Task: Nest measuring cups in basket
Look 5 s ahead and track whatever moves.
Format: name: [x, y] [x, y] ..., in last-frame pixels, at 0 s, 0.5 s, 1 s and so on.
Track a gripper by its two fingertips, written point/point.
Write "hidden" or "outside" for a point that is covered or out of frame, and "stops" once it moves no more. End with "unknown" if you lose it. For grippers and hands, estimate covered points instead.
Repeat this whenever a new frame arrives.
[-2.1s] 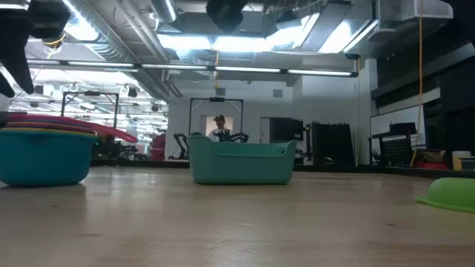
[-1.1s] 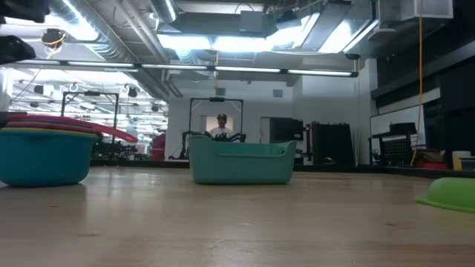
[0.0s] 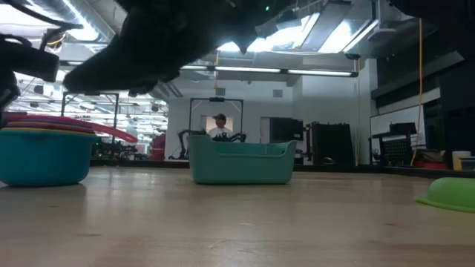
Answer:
stack of nested colorful measuring cups: [47, 149] [48, 149] [51, 149] [58, 150] stops
robot's left gripper: outside [27, 151]/[28, 151] [62, 149]/[63, 149] [104, 139]/[103, 138] [92, 134]/[92, 134] [114, 84]/[110, 82] [131, 72]/[127, 69] stops
robot's right gripper: [72, 77]/[70, 82] [97, 119]/[98, 119] [113, 125]/[114, 125] [113, 123]/[114, 123] [135, 98]/[135, 99] [267, 38]/[261, 47] outside outside [442, 21]/[438, 31] outside outside

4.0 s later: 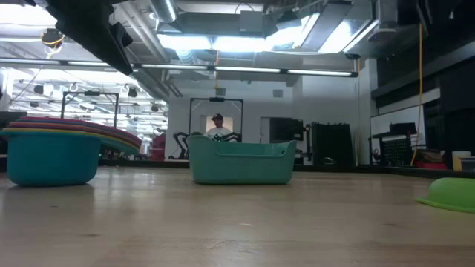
green measuring cup: [459, 195] [459, 195] [459, 195] [459, 195] [459, 195] [459, 195] [459, 195] [459, 195] [459, 195] [458, 187] [458, 173]
robot's right gripper: [442, 21]/[438, 31] outside outside outside outside outside outside outside outside outside outside

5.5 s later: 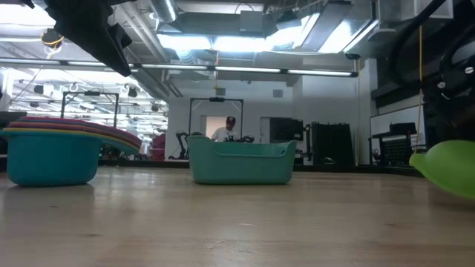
green measuring cup: [457, 170] [445, 171] [391, 126] [304, 58] [247, 28] [229, 21] [211, 13] [202, 8] [199, 3] [196, 0] [193, 2]
robot's left gripper: [130, 74]/[126, 71] [130, 74]/[126, 71] [136, 67]/[131, 66] [168, 23]/[163, 19] outside outside outside [176, 3]/outside [175, 1]/outside [177, 11]/outside [180, 10]/[181, 8]
robot's right gripper: outside outside outside [346, 104]/[346, 104] [265, 73]/[265, 73] [246, 72]/[246, 72] [234, 44]/[234, 44] [217, 23]/[217, 22] [213, 21]/[213, 20] stops

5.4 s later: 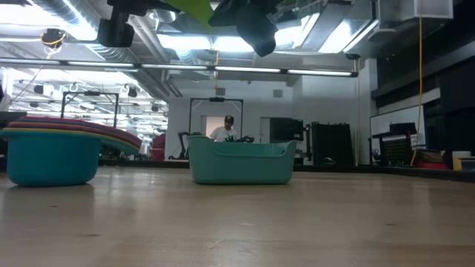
green measuring cup: [192, 2] [159, 32] [126, 63] [100, 87] [86, 103] [71, 120] [65, 126] stops
robot's left gripper: [181, 10]/[181, 9] [182, 11]/[182, 10] [151, 69]/[152, 68] [82, 94]/[82, 94] [63, 114]/[63, 114] [64, 120]/[64, 117] [64, 121]/[63, 116] [63, 118]/[62, 113] [114, 70]/[111, 61] [134, 60]/[132, 50] [130, 58]/[126, 47]
robot's right gripper: [210, 20]/[210, 19] [209, 23]/[209, 13] [213, 9]/outside [223, 27]/[223, 16] [224, 28]/[223, 17] [221, 28]/[220, 17] [219, 27]/[218, 16] [220, 29]/[219, 18] [219, 35]/[219, 25] stops

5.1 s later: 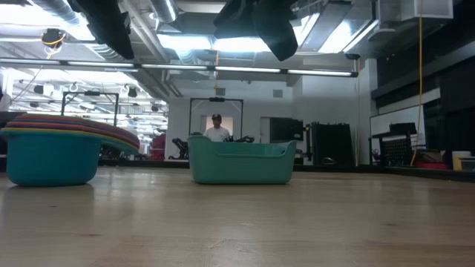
robot's left gripper: [132, 58]/[129, 48] [134, 58]/[131, 48] [136, 62]/[131, 44] [140, 66]/[140, 49] [101, 46]/[107, 25] [88, 95]/[97, 65] [90, 136]/[103, 107] [95, 143]/[108, 109] [94, 144]/[108, 110] [107, 139]/[121, 106] [100, 145]/[116, 110]
robot's right gripper: [216, 36]/[216, 26] [216, 36]/[216, 26] [216, 36]/[216, 26] [218, 37]/[218, 27] [249, 38]/[249, 30] [254, 43]/[252, 37] [252, 43]/[249, 39] [251, 43]/[249, 39] [251, 43]/[249, 39] [248, 39]/[246, 35] [244, 45]/[243, 42]

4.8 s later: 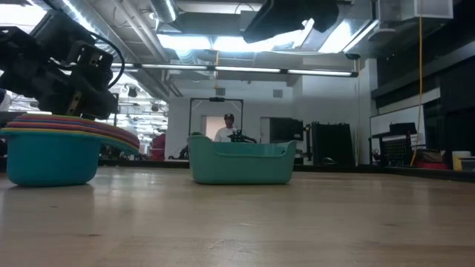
stack of nested colorful measuring cups: [59, 150] [58, 150] [56, 149] [54, 149] [51, 149] [48, 149] [46, 148] [45, 148] [45, 146] [49, 144] [55, 142]
green measuring cup: [65, 126] [64, 126] [62, 125] [60, 125] [57, 124] [54, 124] [50, 123] [50, 123] [50, 119] [55, 115] [61, 113]
robot's left gripper: [101, 145]/[117, 111] [96, 154]/[114, 119] [96, 159]/[114, 122] [96, 163]/[114, 126] [97, 164]/[115, 127] [99, 165]/[118, 129] [107, 151]/[121, 114] [108, 146]/[119, 118] [111, 142]/[118, 122] [112, 139]/[117, 124] [125, 125]/[130, 110]
robot's right gripper: [246, 41]/[245, 38] [242, 47]/[239, 45] [242, 47]/[239, 45] [242, 47]/[239, 45] [242, 47]/[239, 45] [242, 47]/[239, 45] [242, 47]/[239, 45] [242, 48]/[239, 45] [242, 48]/[239, 45] [232, 27]/[227, 30] [211, 43]/[207, 45]

